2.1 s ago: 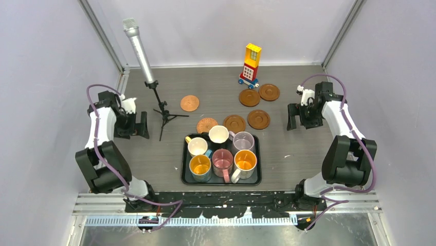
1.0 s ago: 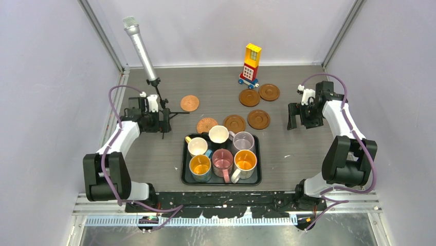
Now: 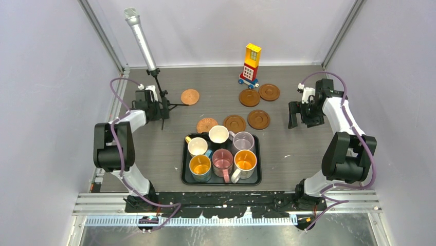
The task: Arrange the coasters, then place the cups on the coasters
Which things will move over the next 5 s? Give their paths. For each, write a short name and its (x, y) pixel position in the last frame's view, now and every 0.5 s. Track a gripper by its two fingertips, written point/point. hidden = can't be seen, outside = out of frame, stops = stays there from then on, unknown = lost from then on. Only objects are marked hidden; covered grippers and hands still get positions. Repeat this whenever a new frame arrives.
silver microphone on black tripod: (153, 69) (152, 56) (149, 50) (145, 46) stops
light orange coaster: (190, 97) (193, 87) stops
light orange coaster: (207, 126) (207, 126) (207, 126) (207, 126) (207, 126) (207, 125) (199, 123) (161, 119) (145, 116) stops
robot's left gripper: (151, 117)/(167, 115) (149, 105)/(165, 102) (145, 96)/(161, 92) (142, 96)/(158, 93) (152, 93)/(168, 97) (196, 117)/(204, 126) (192, 117)/(198, 122) (150, 118)/(157, 121) (135, 116)/(142, 118) (137, 107)/(146, 109) (180, 97)/(187, 102)
robot's right gripper: (289, 127)/(307, 126) (290, 125)/(307, 124) (291, 124)/(308, 122) (289, 121)/(306, 119) (279, 120)/(294, 117) (266, 117)/(281, 114) stops

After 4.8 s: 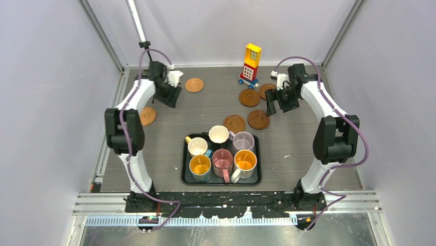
light orange coaster: (194, 85) (194, 85) (193, 87) (185, 108) (175, 115) (171, 118) hidden (171, 118) stops
brown wooden coaster: (234, 124) (234, 124) (234, 124) (234, 124) (234, 124) (234, 124) (234, 124) (234, 124) (219, 117) (205, 116) (203, 116)
robot's left gripper: (167, 102)/(175, 106) (188, 81)/(195, 85) (190, 83)/(195, 87) (180, 105)/(185, 108) (165, 113)/(170, 116) (173, 98)/(182, 105) (217, 102)/(226, 113) (226, 114)/(234, 125) (214, 108)/(220, 115) (196, 109)/(202, 114) (193, 108)/(202, 117)
robot's right gripper: (267, 115)/(282, 111) (269, 116)/(284, 112) (270, 115)/(285, 111) (268, 115)/(284, 111) (266, 115)/(280, 111) (264, 115)/(278, 111) (264, 115)/(278, 111) (266, 117)/(281, 113) (264, 120)/(277, 116) (261, 123)/(272, 119) (256, 119)/(266, 115)

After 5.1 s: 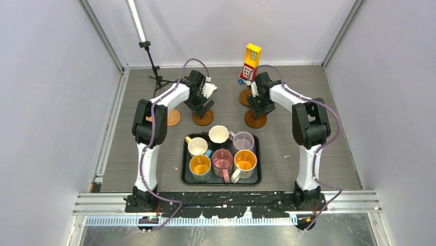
brown wooden coaster: (255, 118) (247, 114) (236, 112) stops
brown wooden coaster: (249, 98) hidden (249, 97) (249, 97) (249, 97) (249, 97) (252, 100) (256, 107) (261, 112) (264, 113) (265, 113)
robot's left gripper: (192, 108)/(202, 117) (185, 106)/(196, 114) (185, 106)/(196, 114) (186, 104)/(197, 111) stops
robot's right gripper: (255, 118)/(265, 114) (245, 112)/(254, 108) (235, 110)/(243, 105) (233, 111)/(241, 107) (237, 102)/(246, 98) (245, 91)/(253, 88) (250, 98)/(257, 94) (259, 110)/(266, 106) (264, 112)/(272, 108) (267, 114)/(276, 111) (265, 96)/(274, 92)

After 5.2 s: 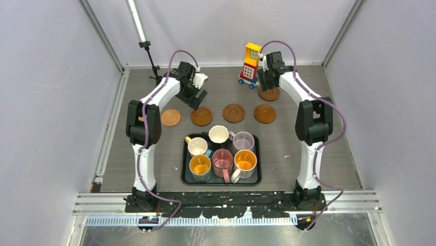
brown wooden coaster: (269, 92) (269, 93) (274, 95) (290, 107) (296, 111) stops
yellow mug with cream interior: (197, 147) (197, 147) (197, 147) (197, 147) (197, 147) (197, 147) (197, 147) (197, 147) (198, 147) (194, 146) (184, 143)
robot's left gripper: (185, 101)/(197, 109) (184, 100)/(196, 108) (184, 99)/(196, 108) (185, 101)/(196, 110) (184, 103)/(196, 113) (175, 98)/(184, 111) (175, 119)/(174, 135) (189, 134)/(183, 149) (192, 142)/(188, 151) (190, 146)/(189, 148) (174, 140)/(174, 142)
robot's right gripper: (265, 89)/(274, 86) (269, 92)/(278, 90) (278, 93)/(287, 91) (295, 108)/(304, 106) (298, 111)/(309, 110) (292, 92)/(308, 89) (282, 100)/(297, 97) (276, 108)/(290, 105) stops

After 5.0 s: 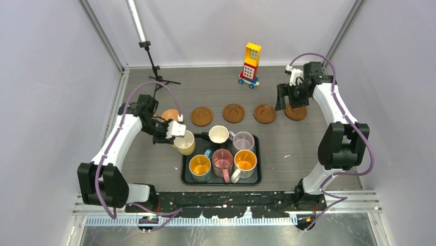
yellow mug with cream interior: (184, 143) (160, 118) (135, 110) (137, 110) stops
robot's left gripper: (174, 140)/(174, 143) (146, 115)/(148, 117) (129, 117)/(131, 118) (131, 118)/(133, 119) (133, 116)/(135, 117) (133, 117)/(138, 118) (129, 118)/(143, 122) (121, 101)/(139, 108) (159, 92)/(170, 106) (193, 119)/(195, 136) (209, 127)/(208, 142)

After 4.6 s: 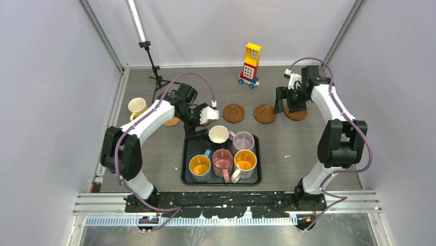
black mug with cream interior: (218, 136) (218, 136) (219, 136) (213, 130) (186, 108) (167, 106) (165, 110) (164, 110) stops
robot's left gripper: (200, 123)/(200, 140) (209, 130)/(208, 143) (209, 136)/(209, 141) (204, 135)/(205, 138) (177, 113)/(179, 115) (159, 119)/(162, 120) (160, 119)/(163, 120) (158, 119)/(161, 120) (158, 119)/(161, 119) (155, 115)/(165, 119) (148, 110)/(164, 118)

